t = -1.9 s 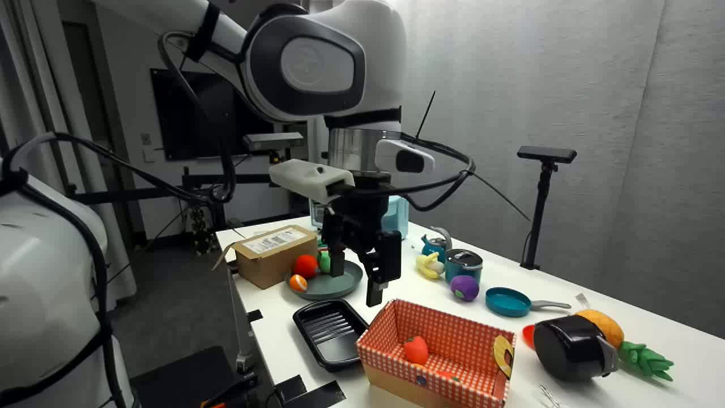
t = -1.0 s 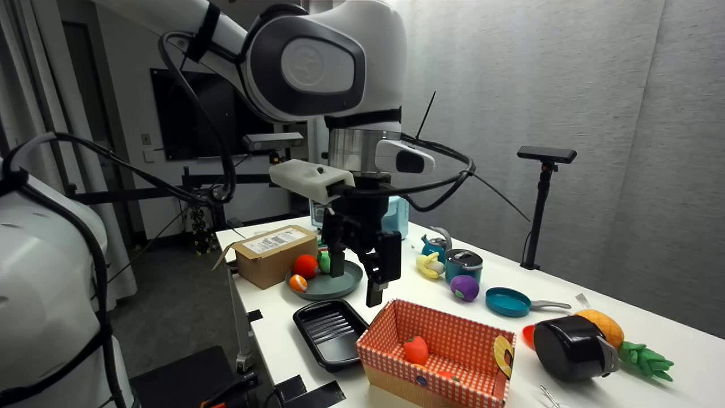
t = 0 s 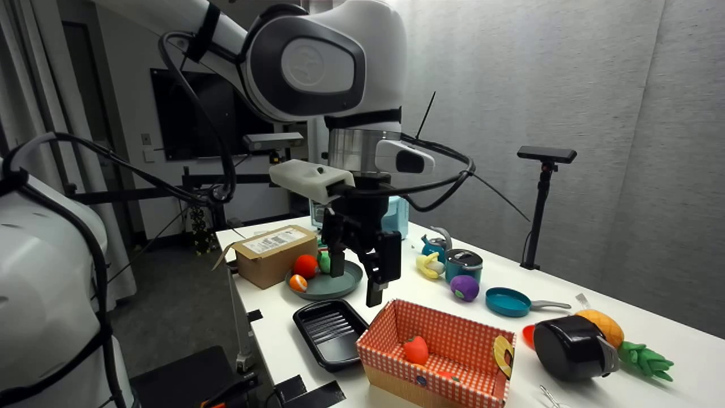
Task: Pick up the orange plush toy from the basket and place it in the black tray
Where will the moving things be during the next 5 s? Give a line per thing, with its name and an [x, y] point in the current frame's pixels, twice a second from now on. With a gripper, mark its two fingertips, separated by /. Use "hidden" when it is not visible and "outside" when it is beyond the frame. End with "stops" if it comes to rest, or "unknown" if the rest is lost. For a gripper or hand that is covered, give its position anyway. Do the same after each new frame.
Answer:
red checkered basket: [436, 362] [436, 362] [436, 362] [436, 362] [436, 362] [440, 363] [447, 364] [452, 359] [451, 334] [450, 326] [450, 323]
gripper: [373, 303]/[339, 278] [377, 304]/[341, 279] [405, 295]/[363, 279] [422, 301]/[380, 288] [449, 314]/[405, 303] [476, 343]/[430, 330] [484, 375]/[439, 360] [476, 365]/[434, 356] [471, 338]/[432, 335] [465, 329]/[429, 328] [460, 324]/[425, 323]

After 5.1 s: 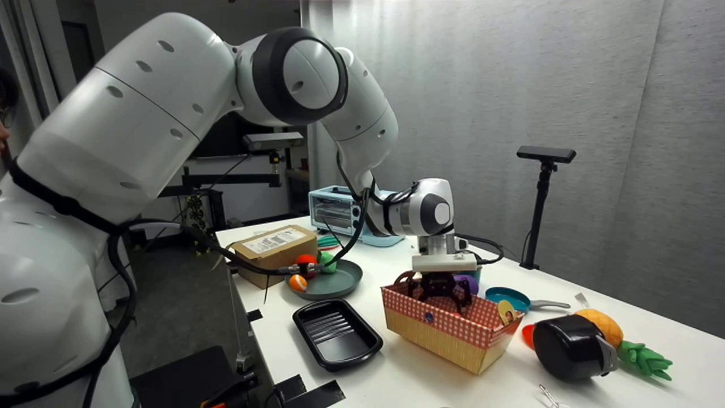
orange plush toy: hidden [395, 301] [389, 293] [389, 291] hidden hidden [397, 290] [401, 292] [406, 293] [409, 290] [407, 278]
red checkered basket: [450, 323] [407, 302] [402, 289] [402, 288] [399, 288] stops
light red plush ball: hidden [429, 299] [395, 286] [390, 284] [384, 284] stops
gripper: [458, 321]/[423, 321] [419, 298]/[388, 298] [403, 292]/[374, 292] [404, 295]/[375, 295] [398, 287]/[369, 288] [391, 291]/[362, 292] [406, 301]/[375, 302] [414, 304]/[392, 305] [414, 306]/[404, 306] [416, 291]/[408, 292] [414, 275]/[406, 276]

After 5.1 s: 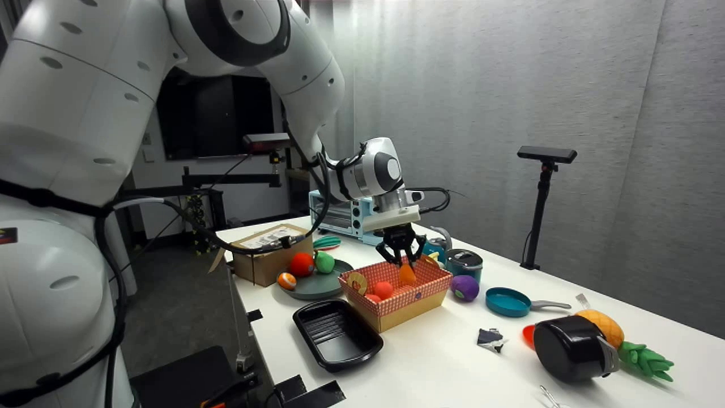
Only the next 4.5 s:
orange plush toy: [407, 277] [389, 285] [359, 312] [353, 308] [346, 305] [340, 304] [335, 342] [340, 350] stops
gripper: [413, 275]/[406, 276] [398, 286]/[390, 287] [368, 311]/[360, 313] [343, 322]/[335, 323] [337, 310]/[330, 312] [353, 299]/[336, 304] [362, 292]/[329, 302] [352, 296]/[319, 302] stops

